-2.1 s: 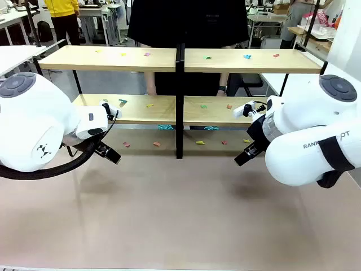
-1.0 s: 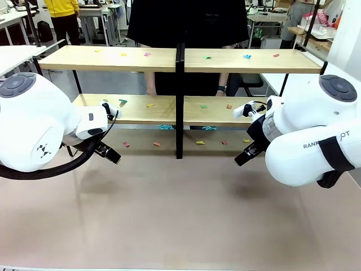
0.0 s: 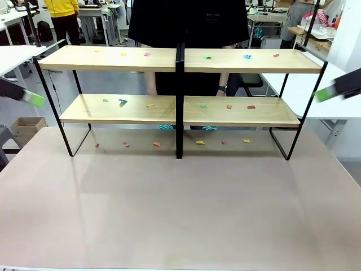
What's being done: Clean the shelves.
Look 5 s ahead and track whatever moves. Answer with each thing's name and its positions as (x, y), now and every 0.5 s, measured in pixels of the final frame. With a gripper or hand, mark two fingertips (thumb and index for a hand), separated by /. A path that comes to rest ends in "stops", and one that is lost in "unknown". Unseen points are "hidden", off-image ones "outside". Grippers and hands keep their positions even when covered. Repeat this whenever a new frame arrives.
turquoise microfiber duster: (206, 115) (203, 107) (201, 100) (196, 89) (182, 66) (185, 26) (204, 4) (218, 1) (233, 4) (245, 12) (252, 17)
hand on the right: (212, 104)/(214, 112) (209, 97)/(211, 106) (206, 91)/(209, 101) (202, 81)/(205, 91) (195, 56)/(193, 65) (191, 26)/(194, 33) (199, 0)/(199, 5) (218, 0)/(216, 0) (225, 3)/(219, 5) (226, 20)/(221, 25) (226, 29)/(222, 35)
robot's left gripper: (40, 102)/(25, 95) outside (17, 66)/outside (58, 54)/(35, 32) (68, 47)/(40, 29) (101, 41)/(69, 27) (100, 36)/(67, 23) (92, 34)/(59, 22) (75, 32)/(43, 20) stops
robot's right gripper: (344, 94)/(320, 94) outside outside outside outside outside outside outside outside stops

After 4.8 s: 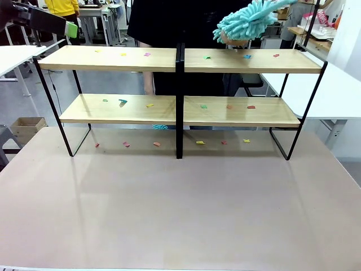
turquoise microfiber duster: (253, 17) (252, 18) (250, 19) (249, 19) (248, 18) (247, 17) (245, 15) (241, 12) stops
hand on the right: (227, 30)/(222, 37) (225, 26)/(220, 32) (229, 16)/(219, 27) (235, 4)/(217, 24) (234, 3)/(216, 23) (234, 1)/(216, 22) (233, 0)/(215, 21) (230, 0)/(213, 19) stops
robot's left gripper: (75, 32)/(43, 20) (74, 32)/(42, 20) (53, 26)/(23, 14) (46, 40)/(19, 28) (51, 45)/(25, 32) stops
robot's right gripper: outside outside outside outside outside outside outside (328, 1)/outside (286, 27)/outside (254, 31)/outside (248, 25)/outside

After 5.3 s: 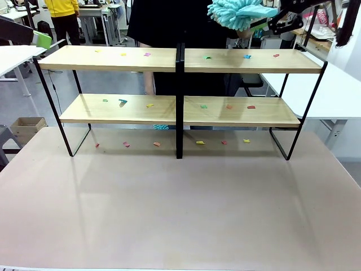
turquoise microfiber duster: (240, 11) (239, 7) (236, 2) (286, 40) (336, 80) (336, 82) (334, 73) (314, 53) (265, 33) (217, 14) (220, 41)
turquoise microfiber duster: (163, 115) (164, 115) (167, 115) (165, 115) (163, 115) (161, 107) (168, 80) (178, 54) hidden hidden hidden
hand on the left: (156, 107)/(152, 114) (157, 107)/(153, 114) (161, 108)/(157, 115) (159, 115)/(155, 122) (156, 122)/(153, 128) (159, 110)/(156, 116) (167, 76)/(162, 81) (168, 51)/(164, 56) outside outside outside
hand on the right: (229, 0)/(213, 17) (230, 0)/(214, 16) (227, 14)/(210, 28) (225, 69)/(217, 80) (223, 121)/(225, 129) (204, 111)/(205, 119) (189, 81)/(187, 89) (212, 68)/(210, 76) (224, 89)/(224, 97) (237, 110)/(239, 119) outside
robot's right gripper: (249, 28)/outside (246, 17)/(243, 5) (246, 15)/(245, 10) outside outside outside outside outside (288, 35)/(284, 33) (264, 25)/(259, 22) outside

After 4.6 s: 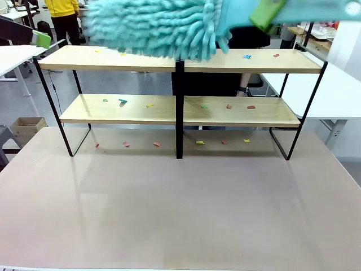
turquoise microfiber duster: (206, 20) (223, 46) (240, 72) (257, 98) (286, 126) (347, 164) (331, 125) (239, 23) (197, 2) (177, 9) (167, 36)
turquoise microfiber duster: hidden hidden hidden hidden (271, 23) (252, 41) hidden hidden hidden hidden (185, 98)
blue paper scrap: (247, 56) hidden hidden hidden hidden hidden (293, 148) stops
hand on the left: outside outside outside outside (246, 12)/(245, 19) (218, 39)/(217, 46) (176, 95)/(173, 102) (162, 119)/(160, 125) (162, 121)/(160, 128) (165, 113)/(163, 121) (178, 74)/(175, 82)
hand on the right: (236, 110)/(237, 119) outside outside outside (234, 110)/(235, 119) (232, 111)/(234, 119) outside (224, 121)/(223, 129) (225, 121)/(226, 129) (227, 118)/(228, 126) (233, 111)/(234, 120)
robot's right gripper: (266, 36)/(263, 33) outside outside outside outside outside outside (272, 3)/outside outside (183, 13)/(178, 11) (161, 50)/(156, 48)

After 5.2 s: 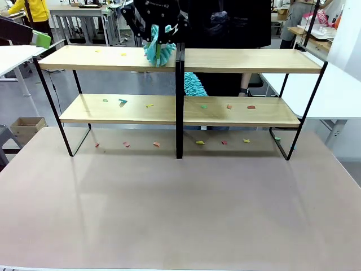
turquoise microfiber duster: (159, 47) (151, 50) (85, 42) (59, 10) (95, 15) (200, 1) (275, 44) (252, 33) (204, 9) (135, 7) (106, 30)
turquoise microfiber duster: (192, 88) (191, 123) (238, 124) (266, 116) (258, 112) (237, 111) (205, 109) hidden hidden hidden hidden
yellow paper scrap: (98, 51) (98, 51) hidden (49, 167) (42, 169) stops
yellow paper scrap: (124, 54) (124, 54) hidden (55, 54) stops
light pink paper scrap: (147, 54) hidden (65, 53) (47, 60) stops
yellow paper scrap: (200, 142) (200, 142) (256, 142) hidden (279, 139) stops
yellow paper scrap: (246, 141) (246, 141) (256, 139) hidden (275, 137) stops
hand on the left: (183, 58)/(180, 66) (199, 94)/(192, 96) (231, 94)/(226, 97) (249, 89)/(246, 95) (241, 89)/(238, 94) (223, 87)/(219, 92) (192, 86)/(187, 92) (175, 101)/(172, 106) (163, 119)/(161, 125) (159, 123)/(157, 129) (161, 121)/(159, 128)
hand on the right: (236, 110)/(237, 119) (237, 104)/(239, 112) (239, 103)/(241, 111) (241, 102)/(243, 110) (241, 102)/(244, 111) (240, 103)/(243, 112) (237, 106)/(239, 114) (230, 113)/(232, 120) (223, 121)/(224, 128) (222, 123)/(222, 129) (222, 121)/(221, 129)
robot's right gripper: (156, 55)/(151, 54) (145, 57)/(140, 56) (84, 44)/(78, 42) (87, 9)/(81, 5) (115, 17)/(110, 13) outside (340, 69)/(339, 64) (336, 74)/(334, 69) (244, 19)/(241, 15) (166, 11)/(162, 10) (134, 38)/(130, 37)

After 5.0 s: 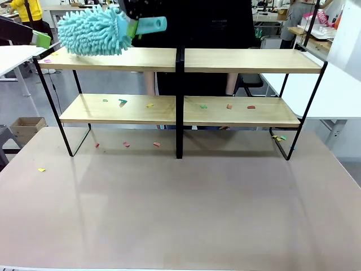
turquoise microfiber duster: (106, 30) (98, 28) (98, 35) (109, 20) (120, 6) hidden hidden (212, 3) (268, 88) (304, 146) (306, 143)
turquoise microfiber duster: hidden (166, 110) (161, 90) (137, 105) (114, 120) (95, 124) (89, 110) (129, 108) (160, 114) (164, 114) hidden
yellow paper scrap: (55, 54) (55, 54) (55, 54) (63, 96) (72, 137) (68, 155) stops
light pink paper scrap: (47, 60) (47, 60) (47, 60) (42, 98) (37, 136) (35, 151) stops
red paper scrap: (97, 145) (97, 145) (97, 145) (89, 146) (82, 147) hidden (76, 141) stops
dark pink paper scrap: (126, 145) (126, 145) (126, 145) hidden hidden hidden (85, 141) stops
orange paper scrap: (157, 144) (157, 144) (157, 144) hidden hidden hidden (62, 147) stops
hand on the left: (161, 121)/(159, 128) (165, 88)/(160, 93) (162, 69)/(157, 75) (148, 79)/(142, 84) (133, 90)/(127, 93) (121, 93)/(113, 95) (122, 93)/(114, 93) (147, 90)/(140, 89) (158, 96)/(152, 100) (160, 110)/(156, 117) (156, 119)/(152, 126)
hand on the right: (222, 121)/(221, 129) (228, 110)/(230, 119) (228, 106)/(230, 115) (224, 105)/(225, 113) (219, 103)/(221, 112) (217, 103)/(219, 111) (217, 103)/(219, 111) (218, 103)/(219, 112) (218, 104)/(219, 113) (216, 107)/(218, 116) (216, 115)/(218, 123)
robot's right gripper: (134, 38)/(130, 37) (126, 35)/(121, 34) (125, 43)/(120, 43) (125, 54)/(121, 53) (160, 17)/(158, 14) outside outside outside (336, 77)/(332, 71) outside outside

